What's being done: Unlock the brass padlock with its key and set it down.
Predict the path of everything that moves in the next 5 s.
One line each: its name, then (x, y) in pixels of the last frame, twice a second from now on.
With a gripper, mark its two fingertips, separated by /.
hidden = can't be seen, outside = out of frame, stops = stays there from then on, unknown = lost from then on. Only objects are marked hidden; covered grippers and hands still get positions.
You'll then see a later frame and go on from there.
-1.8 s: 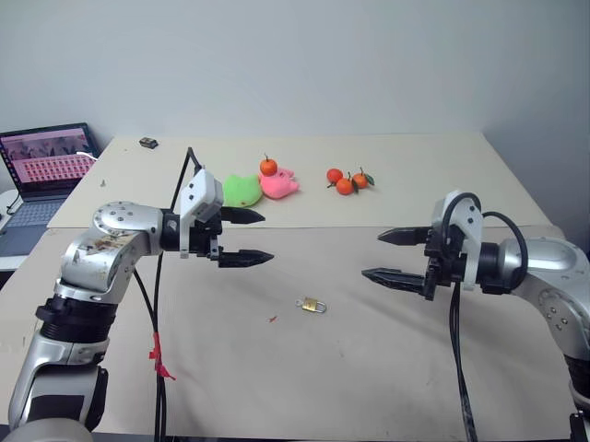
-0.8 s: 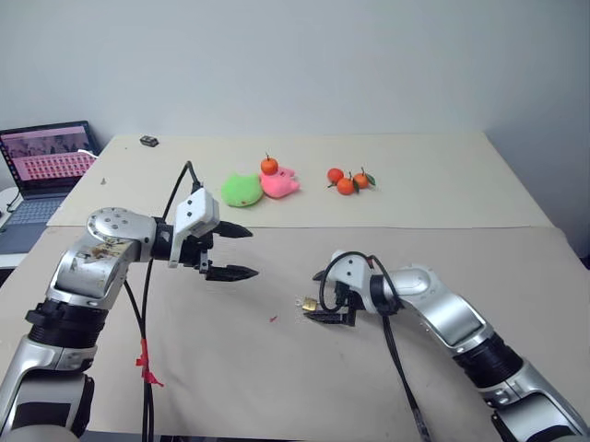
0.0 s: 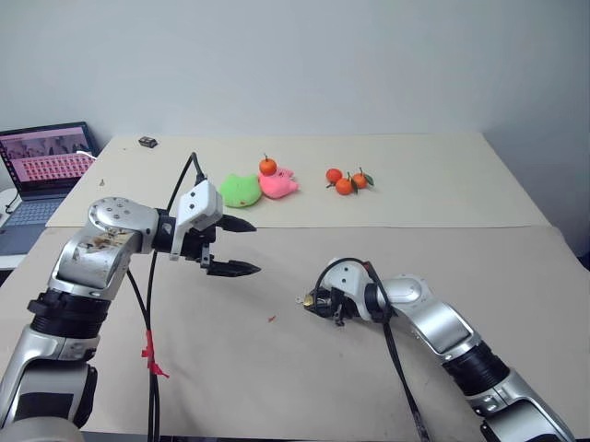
brass padlock: (313, 302) (329, 267) (326, 254) (323, 240) (322, 236) (320, 240) stops
small silver key: (301, 300) (316, 264) (311, 252) (306, 240) (304, 236) (302, 239) stops
left gripper: (257, 229)/(261, 269) (294, 238)/(301, 262) (296, 244)/(301, 258) (299, 251)/(302, 254) (299, 250)/(302, 249) (301, 245)/(304, 244) (299, 242)/(301, 240) (289, 237)/(291, 235) (283, 233)/(286, 231) (295, 238)/(296, 236) (304, 242)/(305, 241)
right gripper: (309, 295)/(303, 308) (325, 259)/(321, 271) (320, 245)/(316, 260) (315, 230)/(312, 248) (312, 226)/(310, 246) (310, 228)/(308, 249) stops

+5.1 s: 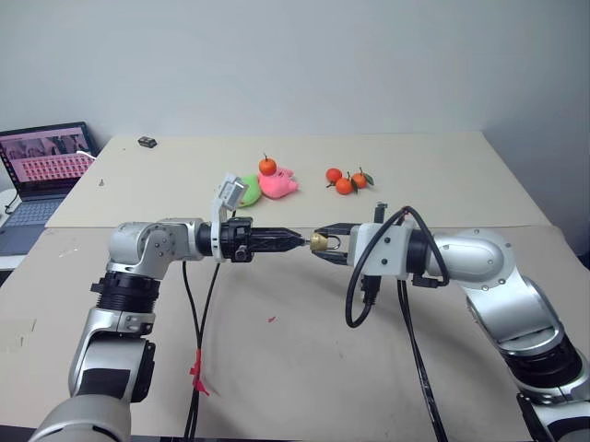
left gripper: (304, 242)/(306, 241) (306, 241)/(308, 240) (313, 243)/(313, 242) (308, 254)/(310, 252) (304, 265)/(307, 262) (311, 244)/(314, 241) (319, 235)/(324, 230) (329, 240)/(333, 238) (333, 240)/(335, 237) (329, 238)/(331, 236) (323, 236)/(325, 234)
right gripper: (313, 231)/(311, 252) (315, 230)/(313, 251) (321, 233)/(318, 253) (320, 230)/(317, 250) (319, 227)/(316, 247) (320, 226)/(316, 246) (320, 226)/(316, 246) (320, 227)/(317, 247) (322, 227)/(318, 247) (329, 214)/(320, 252) (332, 219)/(324, 245)

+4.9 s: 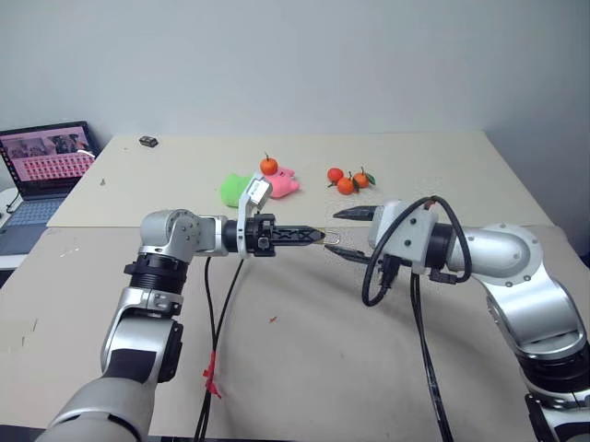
brass padlock: (322, 237) (321, 233) (320, 227) (323, 224) (330, 222) (328, 222) (309, 240) (304, 274) (313, 308) (307, 306) (305, 304)
left gripper: (324, 237)/(325, 235) (323, 234)/(324, 232) (324, 227)/(325, 226) (326, 224)/(328, 222) (331, 221)/(333, 219) (329, 219)/(331, 217) (311, 237)/(312, 235) (307, 271)/(309, 269) (318, 308)/(321, 304) (270, 278)/(275, 273) (247, 267)/(253, 263)
right gripper: (333, 215)/(324, 246) (328, 235)/(326, 239) (327, 231)/(325, 235) (327, 224)/(326, 228) (336, 221)/(336, 226) (343, 231)/(340, 240) (344, 243)/(337, 276) (347, 245)/(337, 292) (348, 242)/(336, 289) (346, 243)/(332, 289) (343, 243)/(330, 288)

